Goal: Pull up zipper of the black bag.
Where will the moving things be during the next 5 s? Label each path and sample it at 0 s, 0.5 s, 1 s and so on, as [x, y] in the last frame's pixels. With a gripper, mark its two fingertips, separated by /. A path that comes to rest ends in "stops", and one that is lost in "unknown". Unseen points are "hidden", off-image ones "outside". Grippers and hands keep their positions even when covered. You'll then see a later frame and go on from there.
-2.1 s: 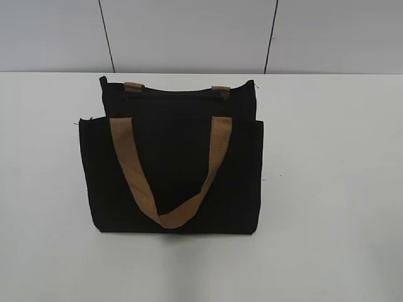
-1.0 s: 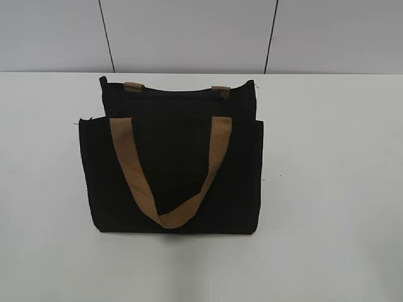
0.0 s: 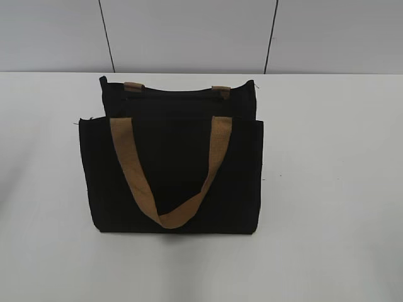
metal zipper pull: hidden hidden hidden hidden hidden [73, 94] [80, 95] [89, 97] [96, 88] stops
robot's left gripper: outside [16, 73]/[43, 79] [57, 133]/[69, 148] [100, 146]/[107, 163] [124, 158]/[125, 159] [98, 122]/[99, 123] [71, 78]/[72, 79] [76, 62]/[76, 63] [75, 44]/[76, 44] stops
robot's right gripper: outside outside outside outside outside outside outside outside outside [268, 94]/[302, 80] [118, 98]/[142, 85]

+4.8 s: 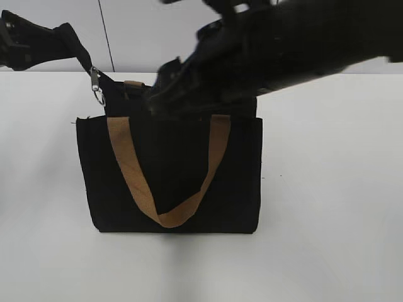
metal zipper pull: [97, 85] hidden hidden hidden hidden [106, 73] hidden [95, 94] [102, 92] [144, 93] [201, 96]
robot's left gripper: [76, 45]/[77, 45] [77, 44]/[78, 44] [78, 44]/[78, 44] [79, 44]/[80, 45] [81, 45]/[82, 45] [81, 43]/[82, 43] [78, 54]/[79, 54] [69, 116]/[70, 116] [58, 114]/[59, 114] [53, 112]/[54, 113] [54, 113]/[55, 113]
robot's right gripper: [146, 103]/[173, 87] [86, 106]/[108, 92] [83, 111]/[105, 99] [72, 109]/[96, 101] [97, 95]/[114, 92] [107, 102]/[110, 102] [106, 92]/[106, 92] [100, 88]/[100, 88] [110, 92]/[110, 92] [154, 104]/[154, 104] [221, 102]/[221, 102]

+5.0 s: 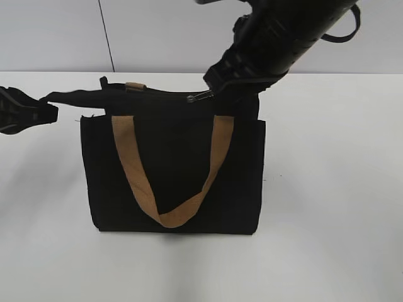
metal zipper pull: [201, 96] [238, 100] [224, 105] stops
robot's left gripper: [54, 113]/[55, 113] [57, 114]/[58, 114] [42, 111]/[64, 115] [43, 90]/[70, 98] [12, 78]/[47, 88] [2, 139]/[38, 152] outside outside stops
robot's right gripper: [221, 102]/[221, 102] [261, 106]/[261, 106] [249, 102]/[274, 82] [270, 83]/[299, 56] [310, 125]/[341, 95] [340, 132]/[372, 98] outside outside outside outside/[227, 101] outside

